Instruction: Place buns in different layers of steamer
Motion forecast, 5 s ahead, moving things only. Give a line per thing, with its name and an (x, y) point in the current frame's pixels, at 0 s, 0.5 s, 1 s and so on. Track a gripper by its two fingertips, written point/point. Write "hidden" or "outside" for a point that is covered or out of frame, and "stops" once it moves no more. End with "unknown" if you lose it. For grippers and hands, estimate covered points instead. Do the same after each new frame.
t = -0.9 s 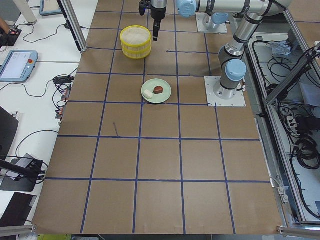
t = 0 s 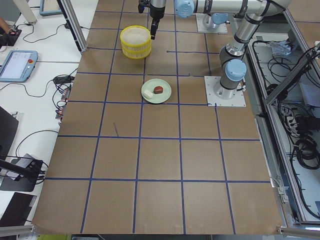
yellow steamer layer: (135, 38) (135, 38) (135, 38) (136, 38) (137, 29) (139, 20) (142, 11) (149, 2) (149, 1) (147, 5) (139, 18)
white bun: (148, 94) (148, 94) (148, 94) (148, 93) (146, 87) (143, 80) (141, 69) (138, 44) (138, 44) (138, 44) hidden
right gripper: (153, 40)/(153, 36) (152, 59)/(151, 55) (151, 78)/(149, 74) (149, 94)/(148, 90) (147, 88)/(146, 83) (144, 81)/(144, 77) (141, 70)/(142, 67) (138, 45)/(139, 42) (138, 43)/(139, 40) (140, 49)/(141, 45) (148, 71)/(149, 66)
left gripper: outside outside outside (133, 30)/(133, 26) (136, 20)/(136, 17) (139, 11)/(139, 8) (142, 4)/(142, 1) outside outside outside outside

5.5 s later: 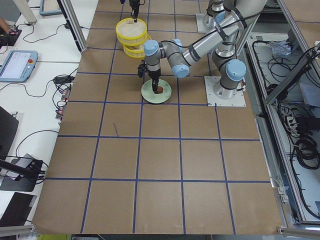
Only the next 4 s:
yellow steamer layer: (131, 32) (134, 34) (136, 36) stops
brown bun: (158, 90) (155, 88) (153, 87) (147, 78) (141, 50) (141, 35) (142, 37) stops
right gripper: (155, 92)/(156, 88) (154, 91)/(154, 86) (152, 89)/(153, 84) (148, 79)/(148, 75) (143, 51)/(143, 48) (142, 37)/(143, 33) (142, 38)/(143, 35) (140, 44)/(141, 41) (143, 46)/(143, 43)
left gripper: (135, 22)/(135, 20) (137, 25)/(137, 22) (139, 27)/(139, 24) (140, 28)/(140, 25) outside outside outside outside outside

